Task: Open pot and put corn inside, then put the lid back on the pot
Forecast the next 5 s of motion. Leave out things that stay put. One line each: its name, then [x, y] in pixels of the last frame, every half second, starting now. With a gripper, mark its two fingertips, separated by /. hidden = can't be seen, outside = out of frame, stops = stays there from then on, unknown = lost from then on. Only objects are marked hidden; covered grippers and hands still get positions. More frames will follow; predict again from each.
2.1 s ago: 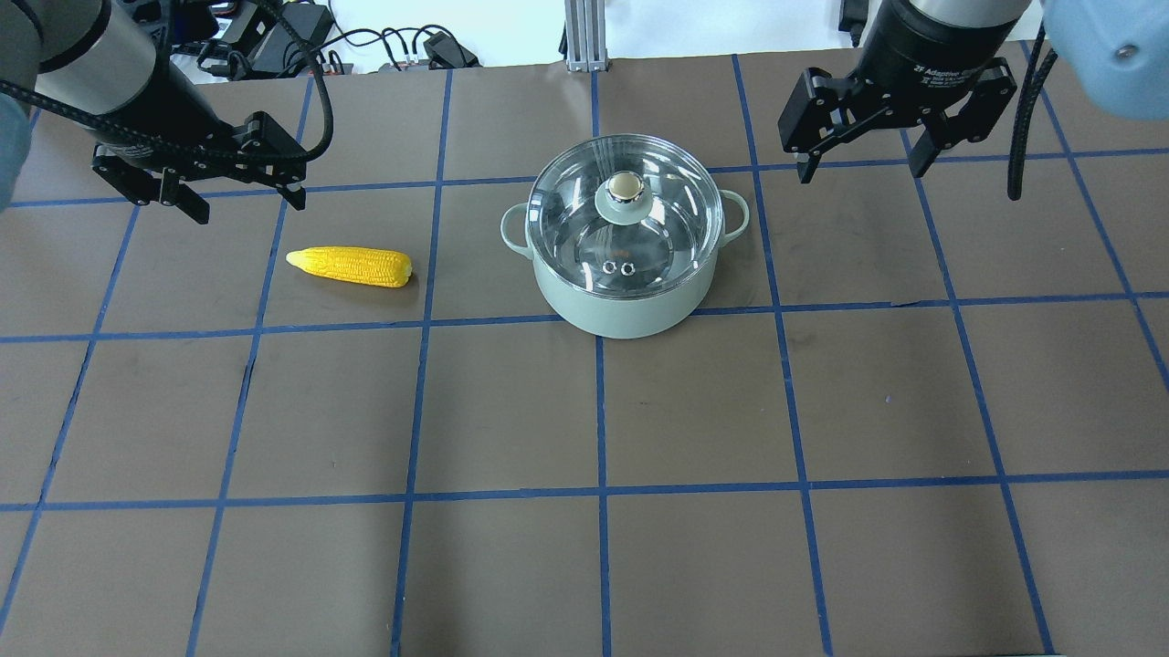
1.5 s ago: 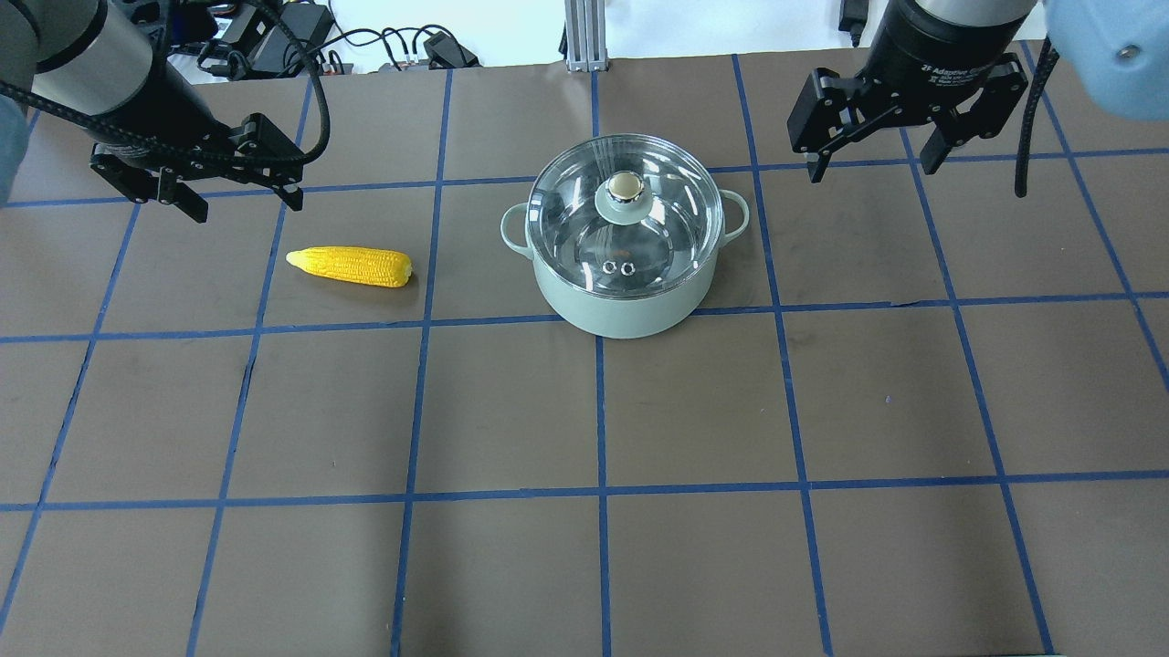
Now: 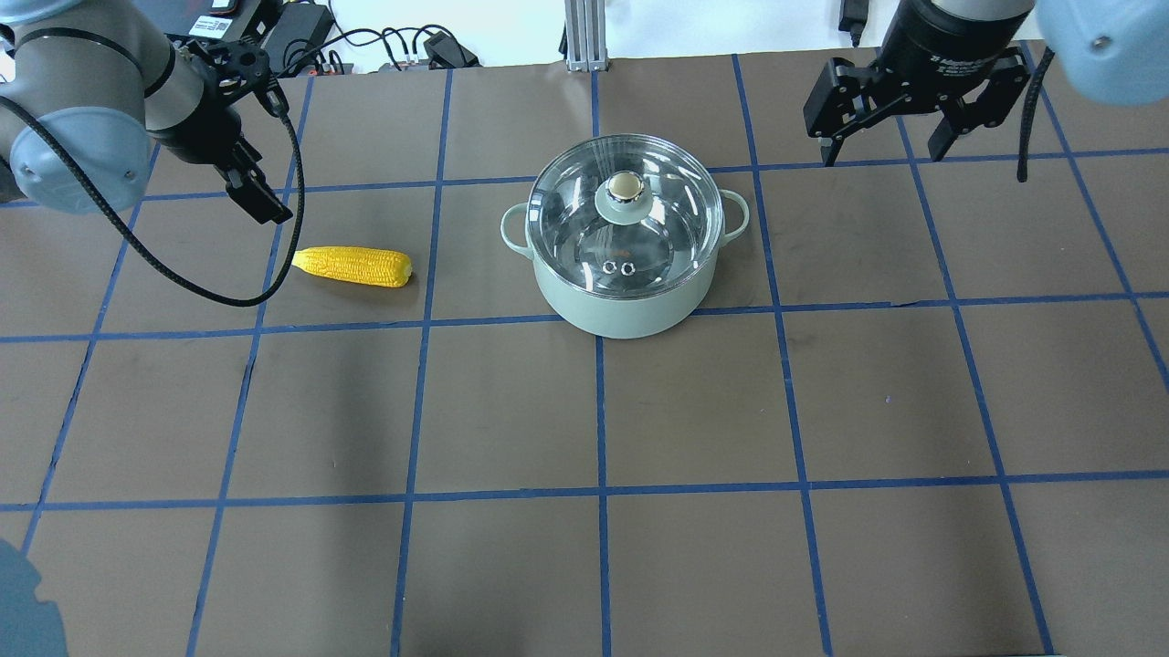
yellow corn cob: [351, 266] [351, 266] [351, 266] [351, 266] [351, 266] [348, 264] [334, 248] [365, 221] [452, 199] [528, 180] [578, 164]
glass pot lid with knob: [625, 214] [625, 214] [625, 214] [625, 214] [625, 214] [627, 210] [659, 191] [764, 191] [827, 207] [839, 214] [840, 215]
robot's left gripper: [256, 163]/[285, 216] [288, 179]/[299, 235] [320, 205]/[321, 258] [336, 224]/[333, 275] [346, 236]/[342, 286] [343, 245]/[340, 286] [322, 240]/[320, 263] [337, 212]/[335, 232] [438, 201]/[439, 223] [511, 172]/[515, 194] [567, 157]/[574, 178]
robot's right gripper: [843, 169]/[945, 166] [758, 126]/[847, 121] [629, 143]/[708, 143] [594, 183]/[667, 186] [602, 193]/[665, 196] [615, 191]/[654, 194] [642, 163]/[685, 166] [757, 157]/[807, 157] [819, 180]/[873, 177] stops

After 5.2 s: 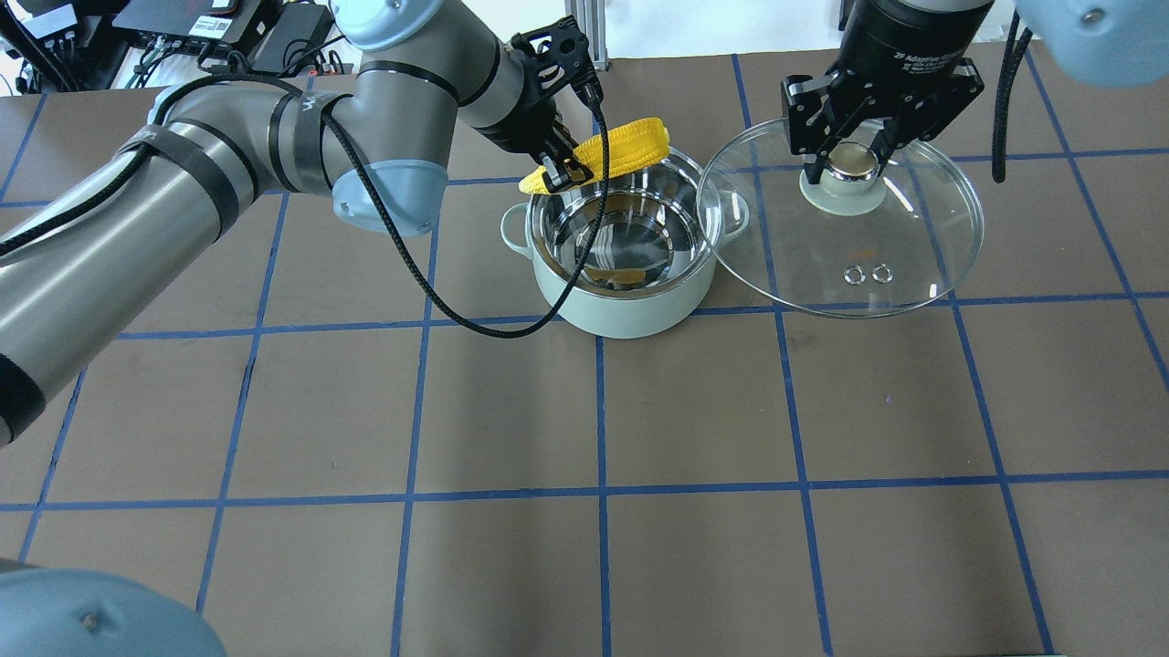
yellow corn cob: [599, 157] [609, 177] [625, 187] [634, 191] [627, 205] [625, 226] stops
glass pot lid with knob: [840, 215] [840, 215] [842, 215] [846, 214] [845, 214] [836, 208] [815, 194] [739, 192] [656, 198] [636, 209] [630, 212]
robot's left gripper: [582, 161]/[589, 182] [590, 184]/[598, 203] [614, 191]/[623, 209] [624, 199]/[633, 218] [598, 181]/[619, 223] [566, 171]/[603, 226] [467, 160]/[531, 199] [316, 156]/[400, 170] [258, 163]/[350, 170] [261, 193]/[352, 197] [286, 215]/[373, 214]
robot's right gripper: [826, 185]/[881, 180] [827, 185]/[881, 180] [827, 184]/[881, 179] [831, 183]/[886, 178] [830, 183]/[885, 178] [829, 183]/[883, 178] [814, 172]/[868, 168] [736, 149]/[785, 148] [644, 172]/[686, 172] [626, 191]/[666, 190] [621, 193]/[660, 192]

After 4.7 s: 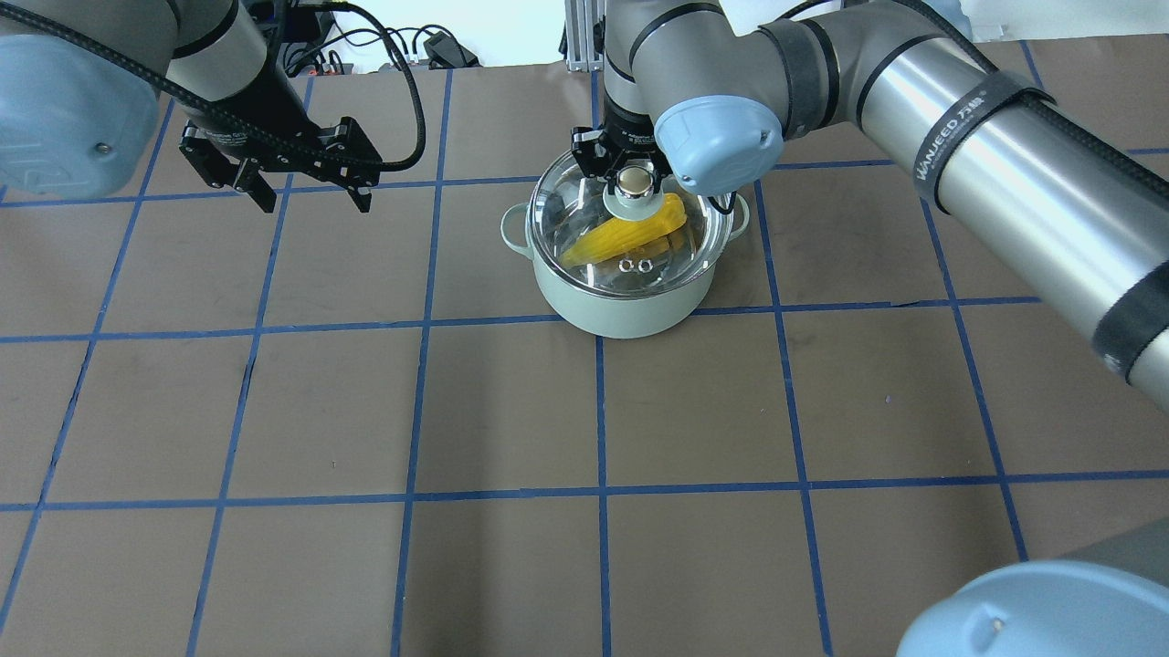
robot's left gripper: [276, 207]/[365, 208] [287, 216]/[375, 215] stops
robot's right gripper: [622, 193]/[662, 192] [618, 192]/[657, 192] [614, 195]/[653, 194] [614, 198]/[653, 198] [613, 195]/[652, 194] [615, 192]/[653, 191] [615, 201]/[654, 200] [604, 176]/[679, 177] [683, 156]/[773, 161] [793, 172]/[896, 172] [812, 178]/[915, 177]

